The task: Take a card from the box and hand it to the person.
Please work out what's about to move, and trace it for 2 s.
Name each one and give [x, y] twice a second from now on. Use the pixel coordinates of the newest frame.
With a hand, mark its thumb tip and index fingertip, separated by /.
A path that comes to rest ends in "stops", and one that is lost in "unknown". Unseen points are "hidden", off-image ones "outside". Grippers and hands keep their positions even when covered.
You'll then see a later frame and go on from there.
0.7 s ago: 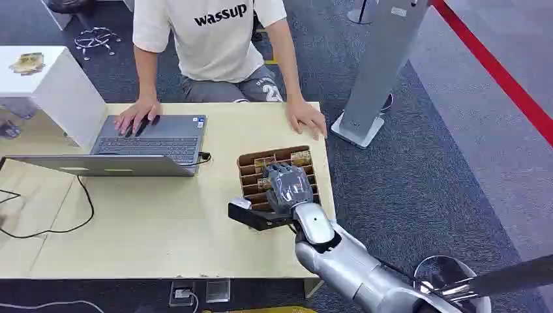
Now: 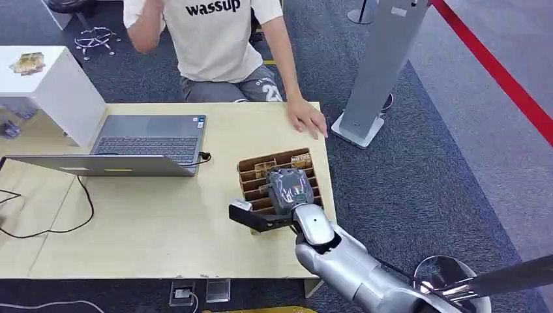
small gold card: [270, 188] [268, 185] [271, 169] [269, 141] [271, 127]
robot hand: [270, 190]/[270, 182] [268, 188]/[267, 181] [271, 172]/[272, 165] [271, 144]/[272, 137] [275, 131]/[275, 125]
human hand on the right: [301, 131]/[316, 138] [301, 130]/[316, 137] [301, 130]/[316, 137] [300, 129]/[316, 136] [287, 119]/[278, 133]

